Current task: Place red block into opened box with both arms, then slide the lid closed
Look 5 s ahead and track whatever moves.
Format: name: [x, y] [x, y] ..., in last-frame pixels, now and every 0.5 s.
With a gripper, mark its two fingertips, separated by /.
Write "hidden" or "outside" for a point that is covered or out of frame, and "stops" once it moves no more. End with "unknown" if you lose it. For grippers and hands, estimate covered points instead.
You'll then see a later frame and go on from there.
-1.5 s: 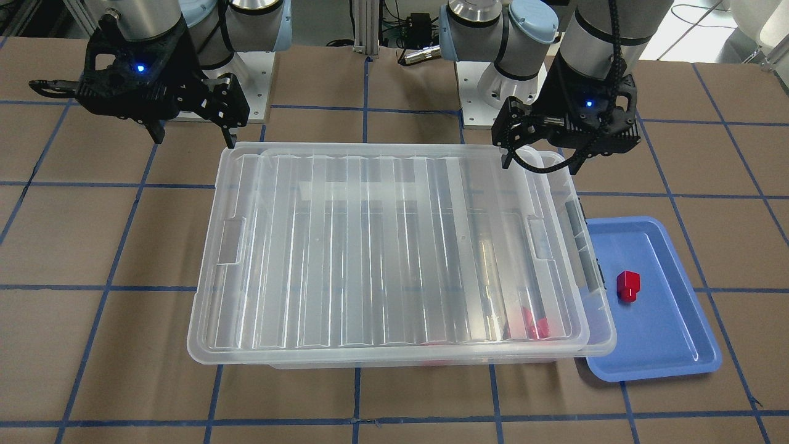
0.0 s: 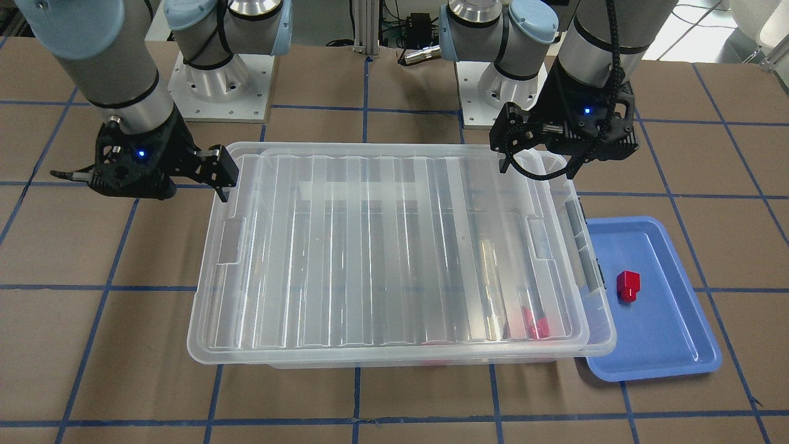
clear plastic lid: [387, 250] [379, 250] [370, 250] [332, 249] [286, 248] [276, 248] stops
robot's left gripper: [563, 176]/[503, 171] [562, 177]/[502, 172] [565, 175]/[505, 170] [568, 172]/[507, 167] [568, 169]/[506, 162] [567, 175]/[506, 169] [569, 172]/[508, 167] [625, 188]/[563, 183] [691, 236]/[636, 229] [699, 275]/[650, 265] [659, 294]/[617, 281]
robot's right gripper: [223, 194]/[165, 191] [229, 219]/[176, 216] [213, 225]/[159, 220] [163, 228]/[107, 218] [119, 223]/[61, 214] [116, 221]/[57, 213] [136, 202]/[73, 197] [209, 156]/[144, 152] [232, 149]/[168, 148] [225, 152]/[160, 150] [217, 154]/[150, 151]

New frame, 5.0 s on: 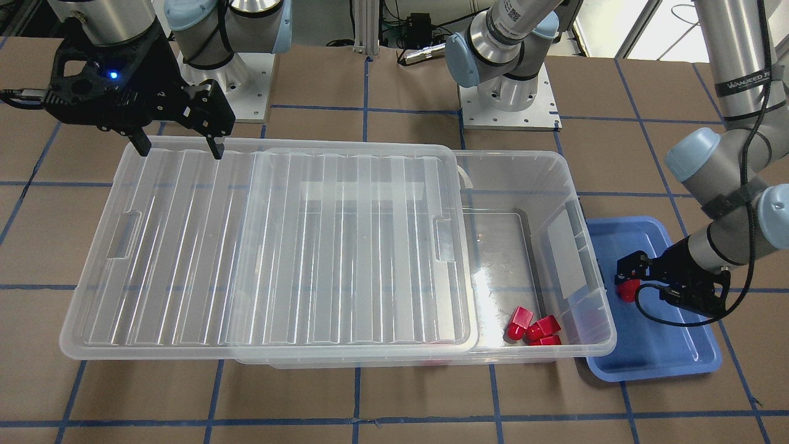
red block: [629, 286] [629, 286] [630, 286] [654, 279] [675, 264] [569, 254] [535, 261] [524, 261] [517, 261] [511, 261] [510, 261]
robot's left gripper: [659, 294]/[617, 281] [650, 287]/[611, 277] [635, 279]/[614, 275] [662, 276]/[646, 273] [675, 255]/[655, 251] [581, 244]/[561, 241] [541, 252]/[523, 249] [529, 249]/[512, 246] [521, 250]/[505, 248] [519, 256]/[503, 254] [553, 255]/[505, 248]
robot's right gripper: [217, 154]/[150, 151] [218, 154]/[152, 151] [218, 153]/[152, 150] [218, 153]/[152, 150] [218, 153]/[152, 150] [219, 153]/[153, 150] [219, 153]/[153, 150] [219, 153]/[153, 150] [219, 153]/[153, 150] [201, 156]/[134, 153] [137, 160]/[68, 158]

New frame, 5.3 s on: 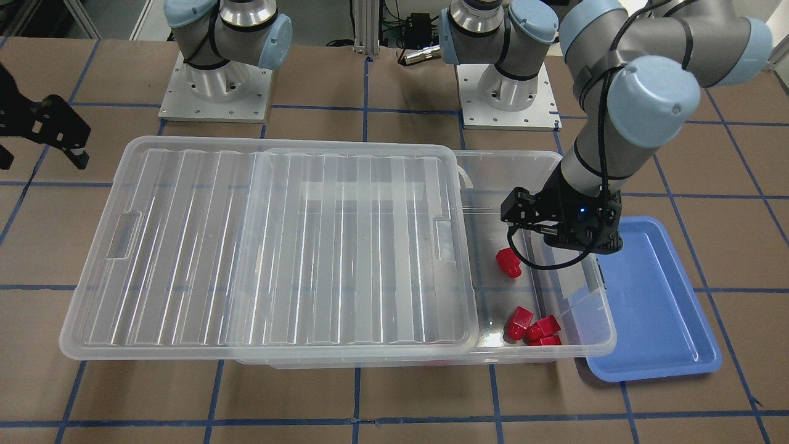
clear plastic lid: [274, 248] [274, 248] [274, 248] [292, 248] [329, 249] [366, 250] [376, 250] [386, 250] [393, 250] stops
robot's left gripper: [564, 239]/[511, 232] [560, 203]/[501, 194] [560, 192]/[501, 184] [561, 192]/[502, 183] [560, 192]/[501, 183] [560, 192]/[501, 183] [561, 191]/[502, 183] [564, 189]/[505, 181] stops
robot's right gripper: [84, 164]/[14, 164] [63, 200]/[0, 201] [90, 218]/[34, 218] [102, 220]/[46, 220] [142, 223]/[87, 225] [192, 223]/[137, 224] [210, 223]/[156, 224] [205, 222]/[150, 225] [181, 172]/[116, 173] [209, 143]/[142, 140] [217, 146]/[150, 144]

